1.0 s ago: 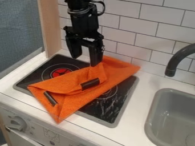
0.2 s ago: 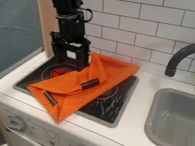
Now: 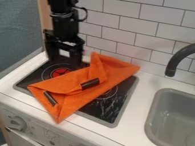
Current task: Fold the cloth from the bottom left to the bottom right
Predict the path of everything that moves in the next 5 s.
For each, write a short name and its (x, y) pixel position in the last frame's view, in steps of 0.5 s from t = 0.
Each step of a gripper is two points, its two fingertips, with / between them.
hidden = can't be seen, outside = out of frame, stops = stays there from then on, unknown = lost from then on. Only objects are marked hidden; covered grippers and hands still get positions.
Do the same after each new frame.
orange cloth: (81, 84) (81, 84) (81, 84) (80, 84) (79, 83) (78, 83) (74, 82) (73, 81) (82, 78) (89, 76) (93, 77)
black robot gripper: (53, 62)/(76, 69) (30, 66)/(54, 75) (15, 75)/(39, 84) (20, 80)/(39, 86) (26, 84)/(38, 89) (29, 87)/(37, 90) (28, 84)/(34, 86) (31, 78)/(36, 81) (57, 64)/(62, 67) (82, 65)/(86, 68) (94, 78)/(98, 81)

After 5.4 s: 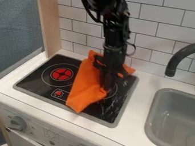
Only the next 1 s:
black robot gripper: (104, 89)/(108, 91) (103, 89)/(113, 99) (103, 87)/(118, 101)

